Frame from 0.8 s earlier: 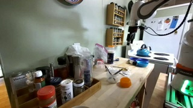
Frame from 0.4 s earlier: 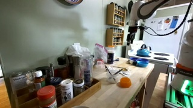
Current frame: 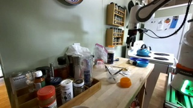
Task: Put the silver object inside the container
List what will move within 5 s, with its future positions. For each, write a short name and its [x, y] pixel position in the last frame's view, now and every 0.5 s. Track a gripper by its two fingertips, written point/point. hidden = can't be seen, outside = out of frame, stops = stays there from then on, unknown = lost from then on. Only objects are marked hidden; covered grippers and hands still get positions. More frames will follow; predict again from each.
silver utensil: [118, 67] [118, 67] [118, 67] [118, 67] [118, 67] [118, 67] [118, 67] [118, 67] [118, 66] [120, 64] [121, 60]
gripper: [132, 46]/[128, 48] [128, 56]/[123, 56] [128, 56]/[124, 58] [127, 63]/[123, 64] [125, 63]/[121, 65] [123, 62]/[119, 64] [121, 65]/[119, 67] [120, 67]/[119, 68] [119, 67]/[119, 67] [121, 63]/[121, 64] [121, 59]/[122, 59]

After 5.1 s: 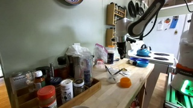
silver utensil: [121, 59] [123, 59] [123, 59] [123, 62] [120, 63] [117, 66] [113, 69] [115, 65] [115, 68] [113, 71] [114, 72]
gripper: [121, 58]/[122, 59] [125, 58]/[126, 58] [124, 58]/[125, 58] [124, 60]/[125, 61] [122, 61]/[123, 61] [119, 63]/[120, 64] [115, 65]/[115, 65] [116, 60]/[117, 61] [116, 62]/[117, 62] [113, 66]/[114, 66] [114, 67]/[115, 67]

